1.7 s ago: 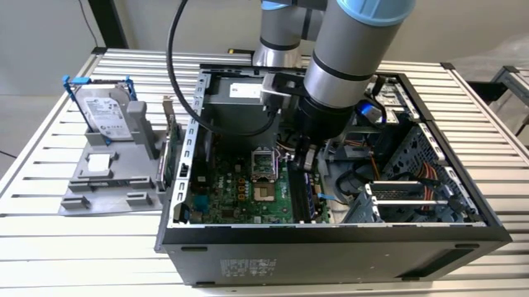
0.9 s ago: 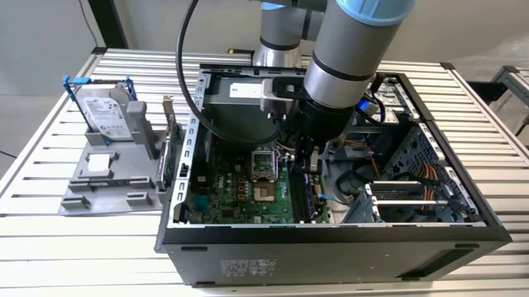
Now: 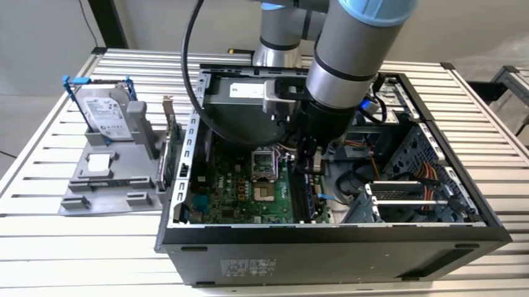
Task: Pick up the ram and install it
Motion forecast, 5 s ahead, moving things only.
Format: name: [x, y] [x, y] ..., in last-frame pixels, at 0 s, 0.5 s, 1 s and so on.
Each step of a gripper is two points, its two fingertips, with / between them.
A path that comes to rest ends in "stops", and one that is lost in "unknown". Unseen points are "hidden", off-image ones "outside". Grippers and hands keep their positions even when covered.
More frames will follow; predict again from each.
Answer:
gripper: [298, 173]/[298, 173] [301, 174]/[301, 174] [305, 175]/[305, 175] [308, 175]/[308, 175] [309, 176]/[309, 176] [310, 177]/[310, 177] stops

